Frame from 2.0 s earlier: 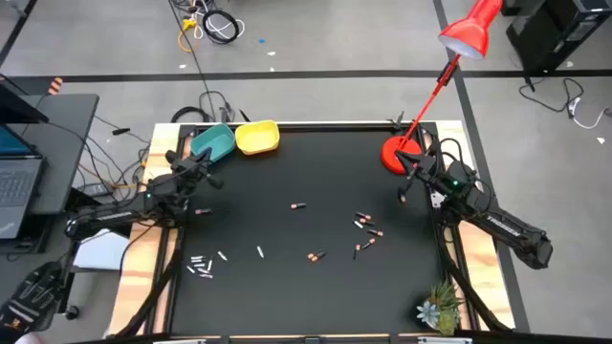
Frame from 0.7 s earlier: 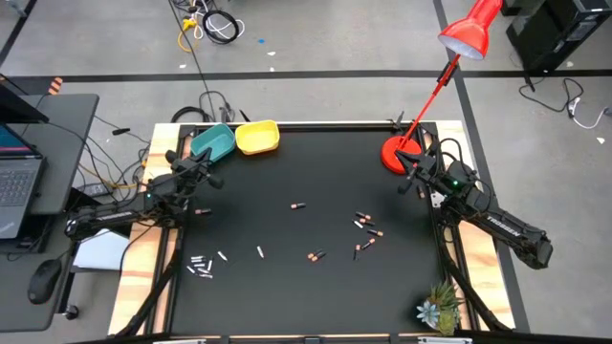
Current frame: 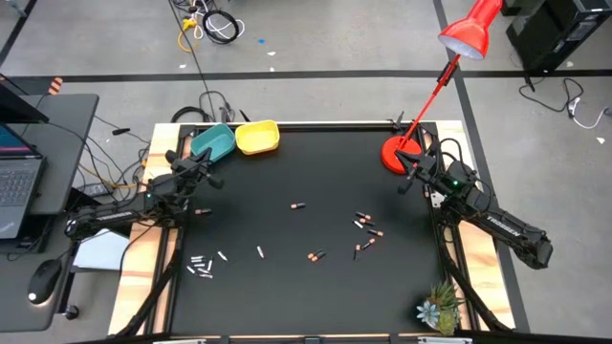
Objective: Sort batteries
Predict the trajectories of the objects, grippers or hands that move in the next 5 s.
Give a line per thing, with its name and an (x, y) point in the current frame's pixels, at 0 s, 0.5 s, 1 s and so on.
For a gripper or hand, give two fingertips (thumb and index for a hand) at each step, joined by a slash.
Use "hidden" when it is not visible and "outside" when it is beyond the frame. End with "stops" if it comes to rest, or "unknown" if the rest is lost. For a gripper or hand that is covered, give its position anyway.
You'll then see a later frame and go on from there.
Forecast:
left gripper: (210, 151)/(208, 149) (210, 151)/(208, 149) (210, 151)/(208, 149) (212, 150)/(209, 148) (207, 144)/(204, 142) (200, 136)/(195, 135) (198, 131)/(192, 130) (198, 132)/(190, 130) (211, 136)/(204, 132) (225, 140)/(217, 134) (230, 141)/(223, 135)
right gripper: (395, 153)/(398, 150) (395, 153)/(398, 150) (395, 153)/(398, 150) (396, 152)/(399, 149) (407, 142)/(411, 140) (412, 136)/(418, 133) (403, 149)/(409, 144) (385, 174)/(388, 165) (378, 198)/(380, 189) (370, 222)/(372, 213) (369, 234)/(371, 224)

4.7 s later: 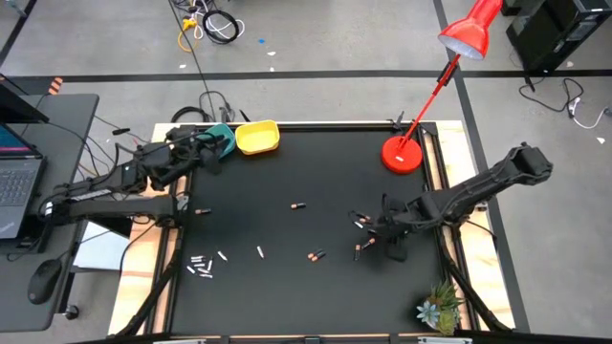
black and copper battery: (375, 232) hidden hidden hidden (346, 208) (304, 174) (278, 150) (276, 143) hidden hidden hidden
left gripper: (230, 141)/(223, 135) (230, 141)/(223, 135) (230, 139)/(222, 133) (230, 137)/(222, 132) (240, 140)/(233, 134) (263, 143)/(257, 137) (278, 145)/(273, 139) (281, 143)/(277, 137) (278, 135)/(275, 131) (267, 137)/(264, 132) (267, 141)/(262, 135)
right gripper: (367, 232)/(369, 223) (370, 236)/(373, 226) (372, 237)/(375, 228) (368, 231)/(370, 225) (345, 211)/(346, 205) (303, 176)/(304, 171) (276, 152)/(277, 147) (275, 147)/(276, 140) (283, 155)/(285, 144) (302, 176)/(305, 164) (320, 189)/(323, 177)

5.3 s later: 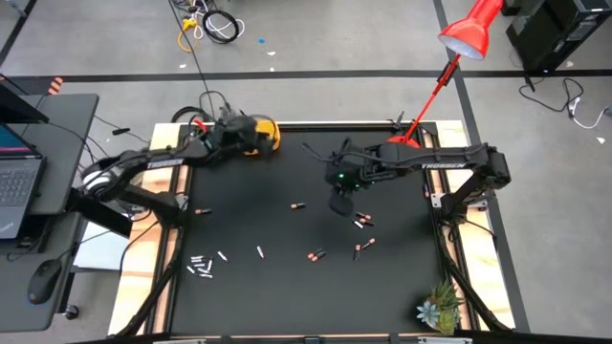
black and copper battery: (298, 205) (298, 205) (298, 205) hidden hidden (296, 176) (277, 140) hidden hidden hidden hidden
left gripper: (274, 142)/(269, 135) (289, 199)/(290, 191) (297, 210)/(298, 200) (297, 208)/(297, 203) (300, 203)/(300, 197) (298, 179)/(298, 174) (277, 141)/(276, 137) (269, 137)/(267, 133) (264, 139)/(261, 135) (263, 139)/(260, 133) (269, 141)/(265, 133)
right gripper: (331, 190)/(335, 180) (339, 185)/(341, 173) (346, 178)/(350, 166) (348, 183)/(351, 170) (347, 178)/(350, 166) (346, 175)/(350, 164) (345, 180)/(349, 168) (343, 183)/(347, 172) (339, 154)/(344, 146) (337, 139)/(342, 133) (348, 174)/(352, 166)
gloved hand on the left: outside outside outside outside outside outside outside (228, 337)/(214, 331) (229, 328)/(211, 320) (233, 322)/(210, 312) outside

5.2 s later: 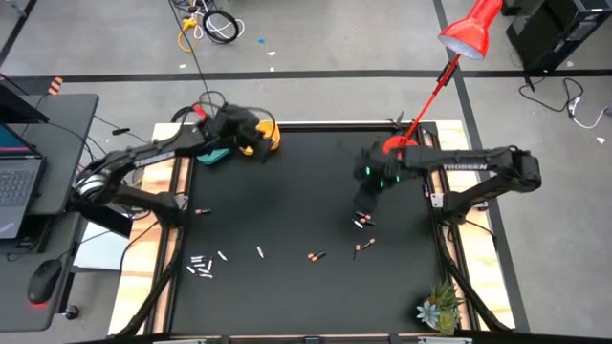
black and copper battery: (368, 244) (368, 244) (368, 244) (368, 244) hidden hidden (299, 162) (299, 158) (297, 153) (291, 140) hidden
left gripper: (272, 143)/(268, 135) (264, 168)/(263, 160) (267, 169)/(266, 161) (267, 169)/(266, 161) (270, 164)/(269, 156) (278, 153)/(276, 146) (288, 145)/(285, 139) (301, 151)/(299, 144) (300, 154)/(299, 149) (294, 140)/(292, 137) (276, 140)/(273, 135)
right gripper: (356, 196)/(360, 186) (364, 235)/(361, 225) (370, 243)/(364, 234) (371, 247)/(366, 240) (357, 232)/(354, 226) (324, 195)/(324, 189) (298, 165)/(300, 159) (297, 161)/(299, 155) (295, 156)/(297, 150) (300, 169)/(307, 158) (302, 170)/(309, 159)

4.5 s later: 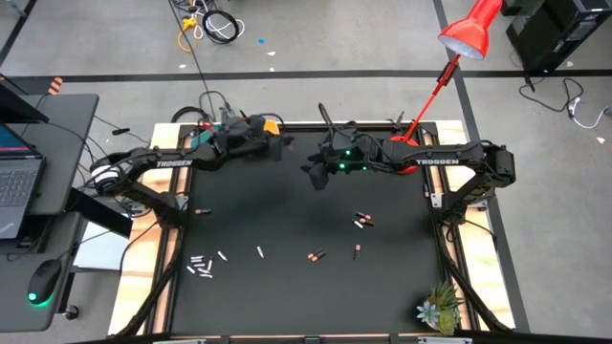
black and copper battery: (291, 140) hidden hidden hidden (268, 140) stops
black and copper battery: (357, 252) (357, 252) (357, 252) (357, 252) (357, 252) hidden hidden hidden hidden hidden (332, 221)
left gripper: (294, 140)/(292, 137) (276, 140)/(273, 135) (262, 141)/(258, 136) (269, 151)/(265, 145) (275, 161)/(271, 154) (278, 163)/(275, 157) (279, 162)/(275, 156) (279, 163)/(275, 156) (278, 164)/(274, 158) (278, 164)/(274, 158) (281, 172)/(278, 165)
right gripper: (300, 169)/(307, 158) (302, 170)/(309, 159) (308, 175)/(314, 165) (330, 194)/(335, 185) (352, 214)/(356, 206) (355, 237)/(364, 233) (350, 250)/(363, 249) (351, 252)/(361, 252) (353, 252)/(360, 252) (347, 247)/(354, 247) (334, 228)/(339, 225)

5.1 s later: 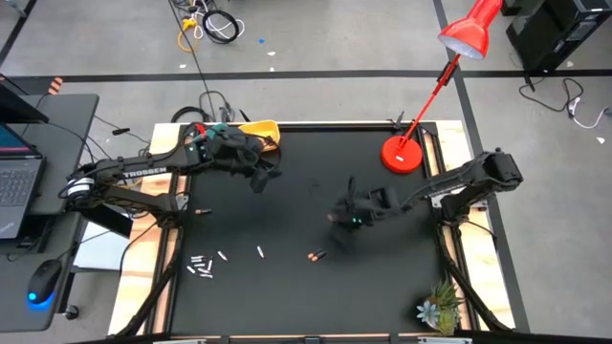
black and copper battery: (332, 221) (304, 166) (301, 157) (299, 151) hidden hidden (246, 147) stops
left gripper: (281, 174)/(279, 166) (295, 153)/(292, 145) (299, 153)/(298, 145) (302, 151)/(301, 146) (273, 127)/(270, 123) (262, 140)/(257, 134) (262, 133)/(256, 126) (237, 176)/(236, 167) (244, 211)/(247, 204) (251, 247)/(258, 240) (255, 255)/(265, 249)
right gripper: (331, 224)/(336, 220) (303, 172)/(306, 166) (300, 162)/(303, 157) (297, 159)/(302, 148) (306, 164)/(313, 154) (307, 161)/(313, 151) (308, 156)/(314, 147) (308, 156)/(314, 147) (309, 165)/(314, 156) (310, 174)/(315, 164) (337, 186)/(341, 175)
gloved hand on the left: outside outside outside outside (235, 333)/(218, 319) (229, 322)/(206, 312) (228, 319)/(208, 310) outside outside outside outside

